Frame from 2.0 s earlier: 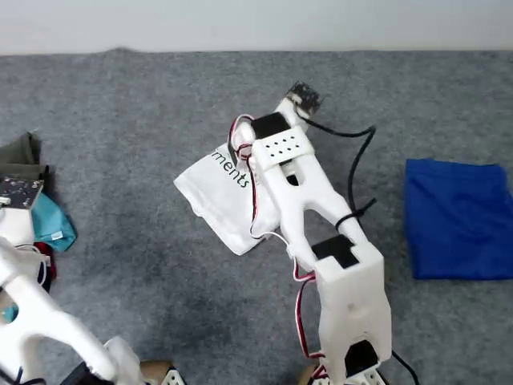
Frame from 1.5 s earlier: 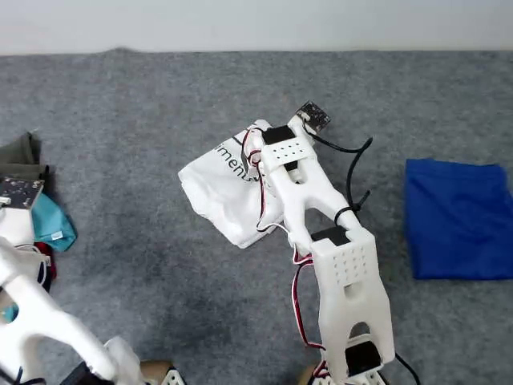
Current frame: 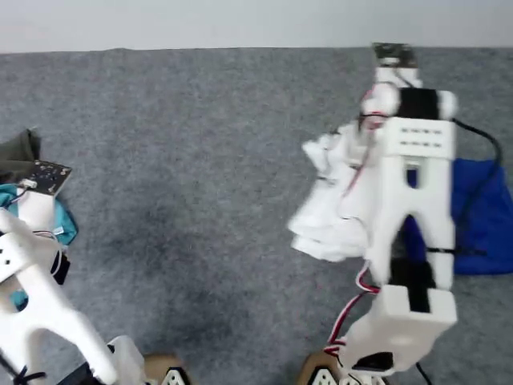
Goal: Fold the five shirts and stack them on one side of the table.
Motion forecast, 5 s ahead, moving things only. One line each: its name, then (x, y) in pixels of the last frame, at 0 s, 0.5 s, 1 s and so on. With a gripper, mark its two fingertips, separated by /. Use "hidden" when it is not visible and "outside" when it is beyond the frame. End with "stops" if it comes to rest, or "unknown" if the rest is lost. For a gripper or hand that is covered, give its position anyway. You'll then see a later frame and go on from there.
white printed shirt: (356, 192) (437, 201) (455, 205) (459, 209) (459, 212) (459, 215) stops
left gripper: (53, 279)/(34, 271) (54, 281)/(34, 272) (54, 281)/(34, 272) (54, 281)/(34, 272) (58, 285)/(38, 275) (62, 289)/(41, 279) stops
right gripper: (381, 140)/(390, 140) (447, 157)/(455, 153) (483, 160)/(491, 156) (491, 166)/(499, 162) (473, 191)/(485, 186) (454, 216)/(470, 210) (441, 225)/(460, 217) (438, 209)/(459, 198) (454, 196)/(472, 187) (474, 184)/(489, 177) (493, 187)/(506, 181)

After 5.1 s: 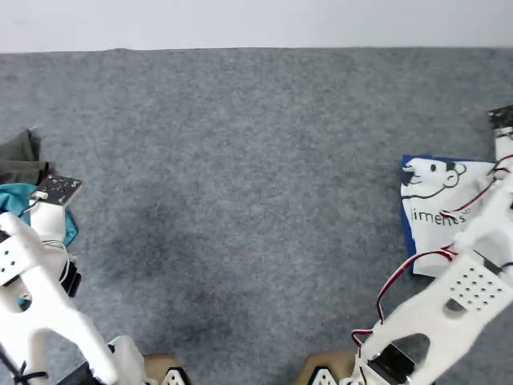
left gripper: (65, 292)/(44, 281) (65, 292)/(44, 281) (73, 303)/(51, 290) (73, 303)/(51, 290) (73, 303)/(51, 290) (73, 303)/(51, 290) (73, 303)/(51, 290) (70, 298)/(46, 285) (48, 284)/(22, 270) (25, 279)/(3, 266) (20, 269)/(6, 266)
right gripper: (497, 192)/(509, 186) (457, 172)/(470, 166) (414, 171)/(426, 165) (423, 167)/(435, 161) (427, 175)/(440, 169) (467, 188)/(479, 181) outside outside outside (421, 265)/(438, 261) (413, 278)/(432, 276)

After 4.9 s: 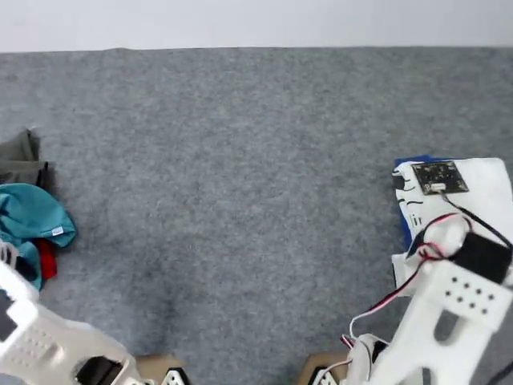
teal printed shirt: (24, 239) (21, 229) (79, 222) (137, 214) (180, 206) (199, 196) (210, 189) stops
left gripper: (22, 274)/(6, 271) (8, 250)/(2, 246) (109, 200)/(103, 196) (210, 150)/(203, 145) (249, 119)/(238, 112) (196, 115)/(175, 105) (98, 123)/(68, 119) (8, 186)/(0, 188) outside outside outside
right gripper: (414, 277)/(432, 274) (412, 282)/(431, 281) (410, 285)/(429, 283) (408, 287)/(428, 284) (398, 289)/(417, 284) (374, 289)/(393, 280) (322, 283)/(342, 270) (237, 287)/(252, 267) (192, 301)/(201, 278) (191, 297)/(199, 280) (200, 282)/(205, 274)

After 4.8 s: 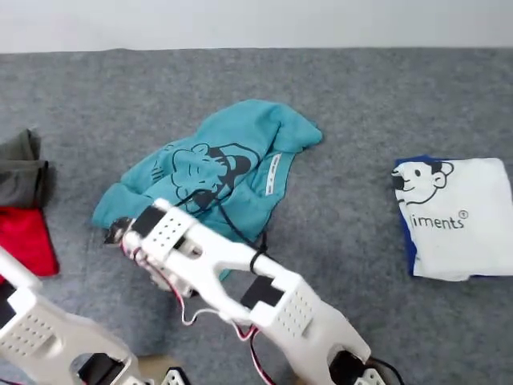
teal printed shirt: (210, 189) (210, 185) (214, 187) (217, 189) (220, 190) (220, 190) (220, 189) (227, 179) (238, 163) (250, 145) (256, 148)
left gripper: outside outside outside (59, 211)/(32, 193) (133, 278)/(106, 253) (146, 275)/(121, 253) (146, 264)/(134, 254) (136, 231)/(127, 225) (93, 174)/(84, 170) (43, 111)/(34, 110) (33, 88)/(24, 86)
right gripper: (192, 290)/(197, 282) (211, 269)/(216, 262) (262, 242)/(268, 236) (307, 219)/(314, 212) (325, 212)/(332, 205) (325, 212)/(332, 205) (325, 212)/(332, 205) (328, 205)/(335, 199) (383, 142)/(392, 136) (450, 64)/(461, 58) (467, 27)/(479, 21)

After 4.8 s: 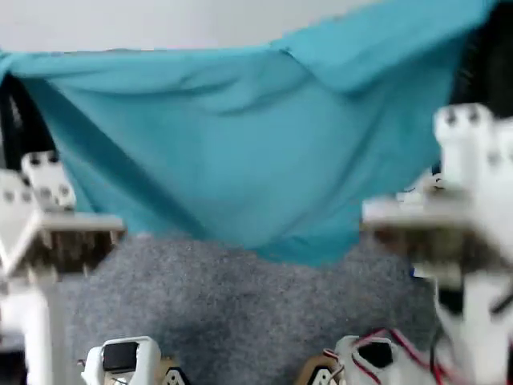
teal printed shirt: (256, 135) (254, 169) (252, 193) (249, 168) (247, 153) (247, 170) (246, 188) (244, 206) (247, 212) (244, 213) (246, 217)
left gripper: (13, 74)/(3, 74) (64, 109)/(55, 104) (109, 133)/(99, 124) (123, 95)/(113, 89) (133, 74)/(124, 69) (141, 114)/(132, 109) (139, 153)/(130, 148) (138, 192)/(129, 188) (138, 202)/(129, 197) (126, 213)/(116, 209) (115, 200)/(95, 186)
right gripper: (491, 18)/(503, 12) (432, 42)/(442, 36) (378, 55)/(386, 49) (352, 30)/(360, 24) (345, 31)/(353, 26) (343, 82)/(351, 77) (340, 157)/(348, 152) (337, 233)/(345, 227) (333, 273)/(341, 267) (331, 271)/(341, 265) (335, 237)/(356, 225)

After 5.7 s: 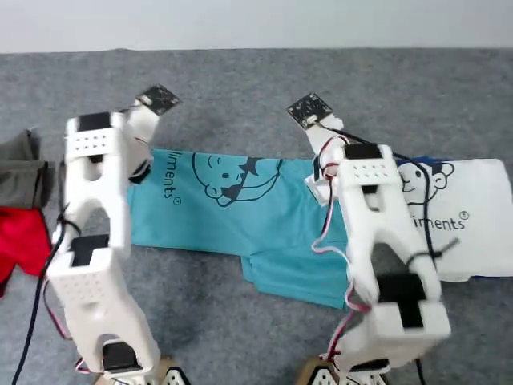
left gripper: (138, 181)/(120, 168) (141, 171)/(125, 159) (143, 160)/(129, 151) (145, 159)/(132, 151) (147, 164)/(134, 155) (146, 159)/(132, 150) (143, 162)/(129, 154) (141, 162)/(127, 154) (157, 148)/(141, 139) (213, 183)/(198, 171) (258, 211)/(244, 196)
right gripper: (318, 195)/(337, 183) (319, 183)/(335, 173) (319, 170)/(334, 163) (316, 166)/(330, 159) (310, 167)/(323, 160) (306, 175)/(316, 166) (311, 195)/(321, 186) (317, 208)/(327, 198) (326, 188)/(338, 179) (390, 199)/(407, 192) (441, 207)/(463, 202)

